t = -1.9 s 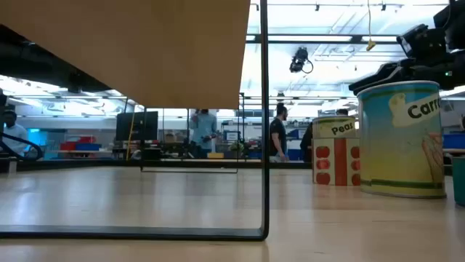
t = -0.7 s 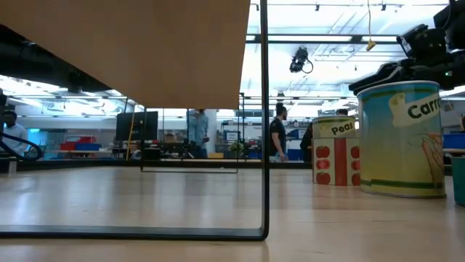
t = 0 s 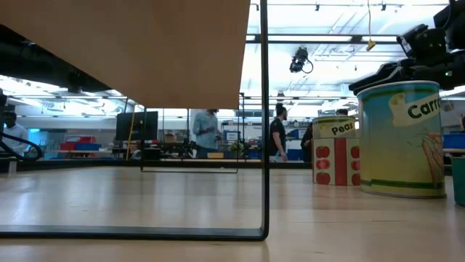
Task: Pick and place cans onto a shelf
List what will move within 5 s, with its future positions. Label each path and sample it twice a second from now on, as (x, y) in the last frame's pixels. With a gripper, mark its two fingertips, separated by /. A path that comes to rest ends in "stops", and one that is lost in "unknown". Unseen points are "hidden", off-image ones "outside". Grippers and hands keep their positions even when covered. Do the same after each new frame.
robot's left gripper: (133, 90)/(133, 89) (133, 90)/(133, 89) (133, 90)/(133, 89) (135, 69)/(135, 67) (129, 33)/(129, 30) (128, 40)/(128, 37) (147, 13)/(146, 8) (190, 4)/outside (240, 4)/outside (276, 32)/(286, 13) (285, 62)/(296, 48)
robot's right gripper: (352, 95)/(349, 91) (352, 95)/(349, 91) (352, 95)/(349, 91) (352, 95)/(349, 89) (351, 41)/(347, 71) (352, 32)/(348, 65) (354, 27)/(347, 63) (357, 20)/(347, 58) (353, 55)/(358, 86) (370, 112)/(377, 126) (360, 130)/(366, 138)

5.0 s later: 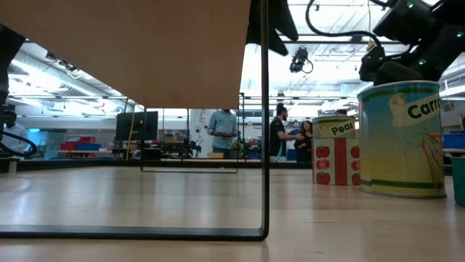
peas can: (334, 147) (322, 147) (294, 146) (294, 146) (294, 146) (289, 147) stops
robot's left gripper: (285, 62)/(296, 48) (284, 72)/(292, 62) (287, 78)/(296, 67) (292, 91)/(304, 81) (302, 112)/(316, 103) (296, 121)/(305, 119) (296, 119)/(303, 119) (293, 120)/(295, 122) (291, 121)/(291, 123) (289, 126)/(288, 128) (291, 126)/(291, 126)
robot's right gripper: (360, 130)/(366, 138) (335, 144)/(345, 150) (337, 120)/(345, 131) (368, 85)/(374, 101) (362, 41)/(365, 67) (362, 41)/(366, 67) (360, 41)/(365, 67) (360, 42)/(364, 67) (356, 41)/(362, 66) (354, 39)/(360, 65) (353, 36)/(358, 63)

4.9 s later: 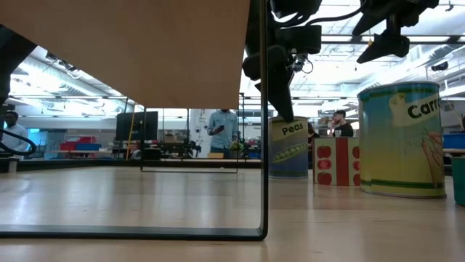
peas can: (288, 148) (288, 136) (299, 84) (247, 55) hidden hidden hidden hidden hidden hidden hidden
robot's left gripper: (289, 127)/(289, 127) (292, 111)/(292, 111) (296, 61)/(296, 61) (250, 29)/(250, 29) (216, 32)/(216, 32) (214, 31)/(214, 31) (176, 47)/(176, 47) (163, 56)/(163, 56) (167, 57)/(169, 56) (172, 58)/(174, 58) (171, 58)/(181, 56)
robot's right gripper: (352, 37)/(358, 63) (352, 36)/(358, 63) (353, 30)/(360, 56) (354, 31)/(361, 55) (350, 29)/(357, 53) stops

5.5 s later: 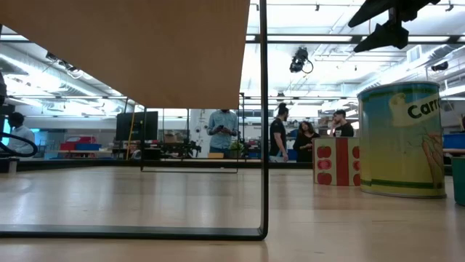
robot's left gripper: (173, 44)/(182, 40) (149, 39)/(156, 35) (129, 62)/(135, 60) (137, 76)/(143, 75) (173, 39)/(178, 37) (220, 21)/(224, 13) outside outside outside outside outside
robot's right gripper: (348, 28)/(354, 52) (347, 29)/(354, 52) (347, 29)/(353, 51) (345, 27)/(352, 50) (344, 29)/(352, 52) (347, 39)/(350, 65) (372, 38)/(367, 70) (373, 25)/(375, 65) (367, 2)/(369, 44) (406, 0)/(394, 43) (448, 28)/(410, 67)

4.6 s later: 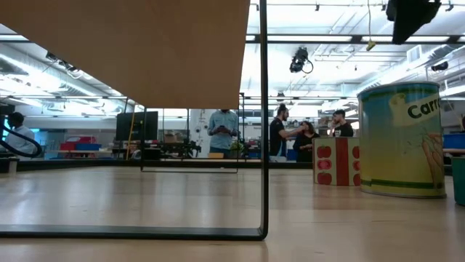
carrots can: (401, 139) (401, 139) (389, 140) (352, 141) (333, 143) (328, 143) stops
tomato-print box: (341, 162) (341, 162) (341, 162) (331, 161) hidden hidden hidden hidden hidden hidden hidden
robot's left gripper: outside outside outside outside outside outside outside (288, 15)/outside (310, 25)/(318, 11) (333, 34)/(342, 19) (335, 50)/(342, 39)
robot's right gripper: (410, 1)/(397, 43) (452, 34)/(407, 74) (456, 116)/(408, 127) (388, 130)/(358, 133) (365, 138)/(326, 126) (391, 103)/(355, 101) (420, 16)/(389, 44) (389, 5)/(379, 31) (388, 4)/(378, 29) outside/(376, 24) (375, 1)/(372, 22)

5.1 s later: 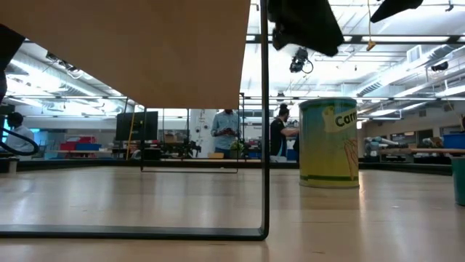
carrots can: (328, 143) (328, 143) (328, 143) (326, 143) (322, 138) (329, 120) (324, 81) hidden hidden hidden hidden
robot's left gripper: (334, 63)/(340, 54) (322, 98)/(325, 94) (326, 107)/(326, 107) (325, 110)/(325, 110) (323, 111)/(323, 111) (334, 87)/(334, 87) (330, 47)/(330, 47) (284, 4)/(284, 4) outside outside (147, 25)/(147, 25)
robot's right gripper: (375, 1)/(372, 22) (372, 0)/(371, 22) outside/(371, 21) outside/(371, 21) outside/(371, 21) outside/(371, 21) outside/(372, 22) (371, 0)/(372, 22) outside/(372, 22) outside/(369, 21) outside/(368, 22)

